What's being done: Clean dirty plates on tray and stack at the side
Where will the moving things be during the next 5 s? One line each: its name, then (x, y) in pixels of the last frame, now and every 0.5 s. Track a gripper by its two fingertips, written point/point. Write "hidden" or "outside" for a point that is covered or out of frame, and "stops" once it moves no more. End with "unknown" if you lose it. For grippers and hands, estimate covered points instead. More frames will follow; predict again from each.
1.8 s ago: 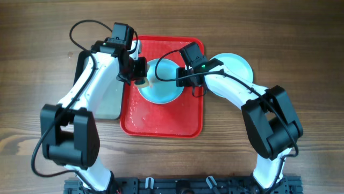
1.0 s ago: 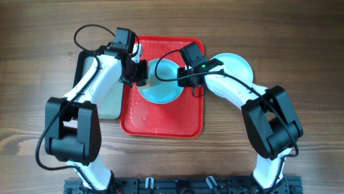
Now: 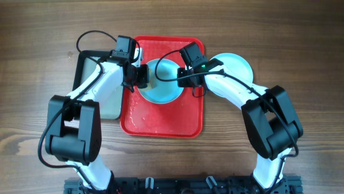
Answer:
yellow and green sponge: (145, 80) (145, 80) (145, 79) (145, 80) (146, 81) (146, 81) (149, 80) (149, 78) (150, 75) (150, 78) (154, 78)
robot's left gripper: (145, 79)/(145, 79) (145, 78)/(145, 78) (145, 77)/(145, 77) (145, 80)/(145, 80) (146, 80)/(146, 80) (148, 81)/(148, 81) (159, 86)/(159, 86) (151, 73)/(151, 73) (151, 74)/(151, 74) (149, 77)/(149, 77) (155, 76)/(155, 76)

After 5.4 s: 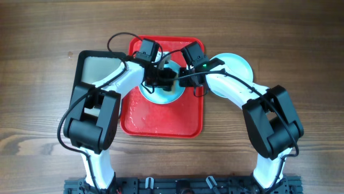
light blue plate: (162, 81) (161, 82) (160, 82) (159, 82) (157, 80) (151, 70) (130, 58) (96, 62) (90, 52) (99, 56) (130, 50)
yellow and green sponge: (170, 81) (141, 80) (113, 78) (97, 72) (94, 58) (83, 48) (82, 48) (81, 49) (79, 47) stops
robot's left gripper: (172, 83)/(172, 83) (149, 67)/(149, 67) (92, 73)/(92, 73) (99, 70)/(99, 70) (95, 60)/(95, 60) (84, 49)/(84, 49) (84, 49)/(84, 49) (84, 51)/(84, 51) (82, 49)/(82, 49) (80, 49)/(80, 48) (79, 51)/(79, 51)
robot's right gripper: (185, 79)/(186, 79) (182, 80)/(189, 79) (181, 79)/(185, 79) (179, 80)/(181, 80) (179, 79)/(179, 79) (175, 66)/(175, 66) (153, 53)/(153, 53) (115, 55)/(115, 54) (109, 40)/(109, 39) (121, 46)/(122, 45) (143, 34)/(143, 34)

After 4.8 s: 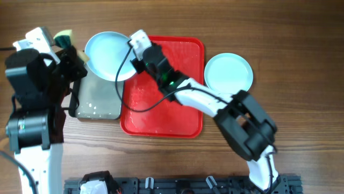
light blue plate: (111, 56) (158, 42) (208, 50) (227, 64) (229, 72) (229, 75) stops
yellow and green sponge: (70, 46) (85, 49) (106, 52) (126, 64) (120, 70) (113, 77) hidden hidden hidden hidden hidden
robot's left gripper: (73, 49)/(73, 49) (88, 51)/(88, 51) (108, 53)/(108, 53) (131, 64)/(131, 64) (117, 69)/(117, 69) (108, 76)/(108, 76) (111, 83)/(111, 83) (111, 82)/(112, 82) (111, 81)/(112, 81) (111, 79)/(111, 79) (107, 76)/(108, 76)
robot's right gripper: (134, 43)/(134, 43) (180, 32)/(181, 32) (239, 53)/(239, 53) (255, 66)/(255, 66) (253, 80)/(254, 81) (244, 77)/(256, 80) (234, 66)/(256, 73) (233, 63)/(256, 70) (234, 59)/(256, 66) stops

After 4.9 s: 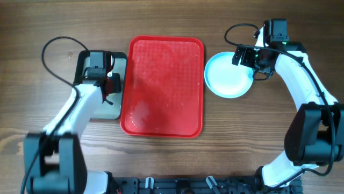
yellow and green sponge: hidden (127, 107) (134, 112) (138, 114) (139, 112) (144, 105) (143, 115) (141, 114) (138, 112) hidden hidden
robot's left gripper: (108, 82)/(108, 82) (122, 95)/(122, 95) (137, 112)/(137, 112) (138, 115)/(139, 115) (138, 108)/(138, 108) (144, 101)/(144, 101) (142, 112)/(142, 112) (135, 104)/(136, 104) (130, 112)/(138, 111) (131, 116)/(138, 116) (134, 117)/(134, 117)

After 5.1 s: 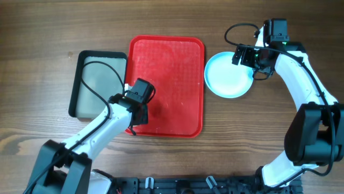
yellow and green sponge: hidden hidden hidden hidden hidden (142, 114) (141, 96) (140, 77) (138, 82) (138, 85) (139, 86)
robot's left gripper: (133, 117)/(133, 117) (133, 115)/(133, 115) (132, 119)/(132, 119) (142, 103)/(142, 103) (137, 113)/(137, 113) (144, 117)/(144, 117) (164, 107)/(164, 107) (145, 79)/(145, 79) (136, 85)/(136, 85) (142, 92)/(142, 92) (139, 88)/(139, 88)

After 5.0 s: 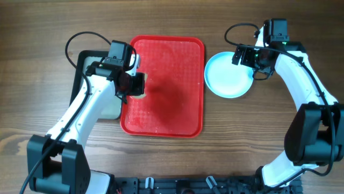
yellow and green sponge: (139, 86) (138, 94) (138, 95) (136, 96) (134, 93) (134, 95) (132, 77) (118, 83) (107, 88) stops
robot's left gripper: (139, 88)/(139, 88) (130, 92)/(143, 93) (130, 93)/(141, 93) (135, 96)/(135, 96) (132, 92)/(133, 92) (133, 96)/(133, 96) (130, 79)/(130, 79) (100, 73)/(100, 73) (104, 78)/(107, 78) (95, 68)/(120, 65) (96, 68)/(121, 65)

